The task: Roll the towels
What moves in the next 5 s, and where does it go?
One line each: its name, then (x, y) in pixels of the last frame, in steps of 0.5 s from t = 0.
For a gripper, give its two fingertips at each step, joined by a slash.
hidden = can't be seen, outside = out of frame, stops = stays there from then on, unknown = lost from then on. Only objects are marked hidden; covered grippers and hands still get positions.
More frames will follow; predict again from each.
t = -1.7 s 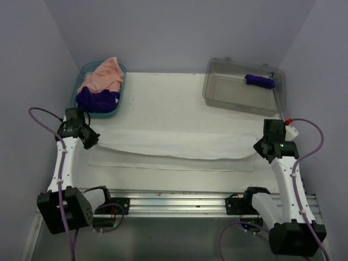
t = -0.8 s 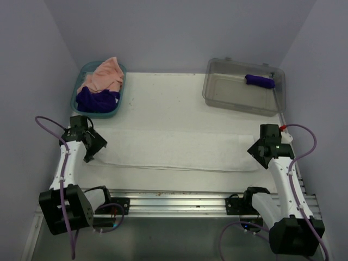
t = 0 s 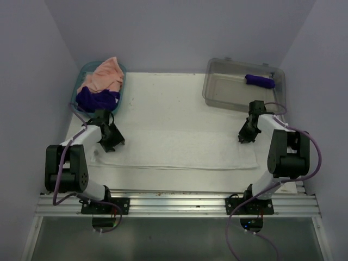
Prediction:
white towel: (173, 150) (173, 150) (173, 150) (175, 150) (178, 151) (182, 145) (185, 140) (183, 141) (182, 142) (179, 143) (173, 145)
robot's left gripper: (115, 149)/(123, 143) (110, 141)/(119, 134) (105, 143)/(114, 136) (104, 143)/(113, 136) (109, 151)/(117, 144) (135, 153)/(144, 148) (127, 140)/(136, 135) (122, 153)/(129, 148) (126, 157)/(129, 156) (122, 155)/(129, 151) (122, 154)/(125, 152)
robot's right gripper: (240, 141)/(242, 142) (245, 139)/(248, 141) (249, 139)/(259, 145) (246, 149)/(253, 154) (254, 150)/(254, 150) (269, 121)/(269, 121) (227, 112)/(227, 112) (216, 115)/(216, 115) (215, 115)/(215, 115) (212, 115)/(212, 115) (183, 120)/(183, 120)

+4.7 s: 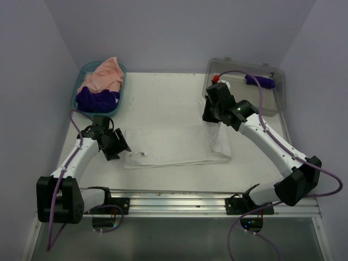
white towel: (178, 144) (171, 146) (168, 146) (166, 146) (165, 146) (164, 146) (163, 146) (161, 146) (159, 148) stops
robot's left gripper: (120, 157)/(130, 150) (123, 156)/(125, 154) (127, 154)/(128, 153) (127, 154)/(129, 153) (127, 154)/(129, 153) (127, 154)/(129, 153) (125, 154)/(127, 153) (124, 155)/(125, 154) (119, 155)/(123, 153) (121, 138)/(126, 136) (120, 149)/(124, 146)
robot's right gripper: (204, 116)/(205, 116) (168, 123)/(169, 123) (146, 135)/(146, 135) (140, 131)/(140, 131) (135, 141)/(135, 141) (131, 143)/(131, 143) (132, 140)/(132, 140) (126, 141)/(126, 141) (125, 142)/(135, 140) (178, 123)/(179, 124) (190, 134)/(192, 134)

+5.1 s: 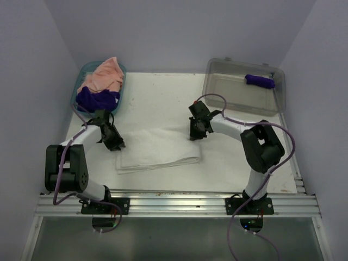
white towel: (158, 149) (158, 150) (159, 150) (161, 150) (168, 151) (171, 147) (170, 141) (170, 137) stops
robot's left gripper: (120, 148)/(124, 146) (126, 149)/(130, 147) (127, 149)/(132, 147) (130, 159)/(134, 157) (144, 135)/(149, 133) (147, 121)/(154, 120) (144, 137)/(151, 135) (145, 120)/(155, 119) (152, 151)/(161, 150) (150, 156)/(158, 155) (148, 157)/(155, 156)
robot's right gripper: (191, 139)/(192, 139) (194, 152)/(197, 152) (195, 135)/(199, 134) (191, 131)/(192, 131) (200, 157)/(200, 157) (185, 165)/(185, 165) (183, 155)/(183, 155) (186, 148)/(187, 148) (185, 159)/(187, 158) (188, 162)/(191, 162) (182, 158)/(186, 158)

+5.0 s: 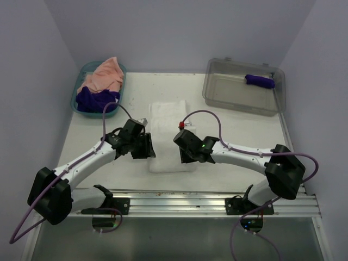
robot's left gripper: (148, 157)/(155, 156) (152, 162)/(158, 161) (146, 161)/(156, 159) (149, 171)/(156, 169) (147, 173)/(154, 171) (152, 173)/(153, 172) (151, 169)/(151, 169) (151, 162)/(151, 162) (145, 167)/(152, 165) (153, 161)/(157, 159) (150, 165)/(155, 163)
robot's right gripper: (183, 158)/(187, 157) (183, 160)/(187, 160) (188, 161)/(197, 160) (187, 169)/(195, 167) (187, 169)/(194, 168) (189, 169)/(191, 169) (190, 165)/(190, 165) (192, 162)/(192, 162) (192, 165)/(197, 164) (192, 157)/(192, 157) (192, 159)/(192, 159)

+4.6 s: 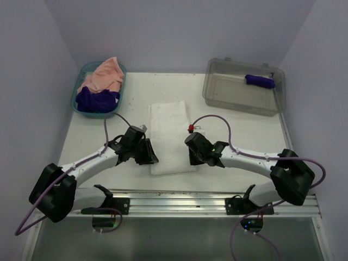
white towel: (171, 139) (171, 140) (170, 140) (170, 140) (170, 140) (170, 137) (170, 134) (169, 132) stops
robot's left gripper: (154, 162)/(158, 161) (149, 161)/(156, 159) (146, 176)/(156, 174) (149, 176)/(157, 175) (150, 176)/(156, 175) (153, 170)/(153, 170) (156, 156)/(156, 156) (151, 148)/(151, 148) (149, 148)/(153, 146) (157, 145)/(160, 144) (160, 142)/(162, 141)
robot's right gripper: (191, 160)/(191, 160) (192, 157)/(193, 157) (190, 170)/(199, 167) (190, 171)/(197, 170) (192, 172)/(195, 171) (194, 169)/(194, 169) (194, 156)/(194, 156) (191, 143)/(191, 143) (190, 143)/(190, 143) (190, 142)/(190, 142) (188, 137)/(194, 136)

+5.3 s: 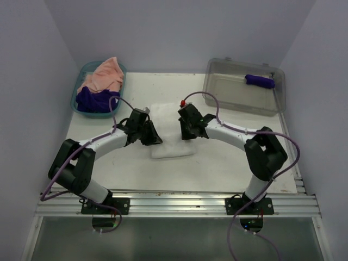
white towel: (170, 131) (172, 135) (178, 147) (182, 149) (183, 149) (182, 148) (184, 149) (184, 150) (184, 152) (185, 152) (180, 153)
robot's left gripper: (160, 142)/(161, 141) (158, 144)/(160, 143) (160, 142)/(162, 142) (161, 142)/(163, 141) (160, 142)/(164, 141) (147, 129)/(156, 125) (142, 149)/(155, 143) (150, 153)/(163, 147) (158, 151)/(158, 151) (156, 153)/(156, 152) (149, 154)/(152, 152)
robot's right gripper: (183, 137)/(185, 137) (179, 146)/(180, 146) (170, 164)/(173, 163) (155, 167)/(165, 160) (163, 165)/(164, 165) (167, 164)/(167, 164) (167, 165)/(167, 165) (168, 167)/(168, 167) (162, 168)/(172, 163) (154, 170)/(164, 160) (156, 165)/(157, 165)

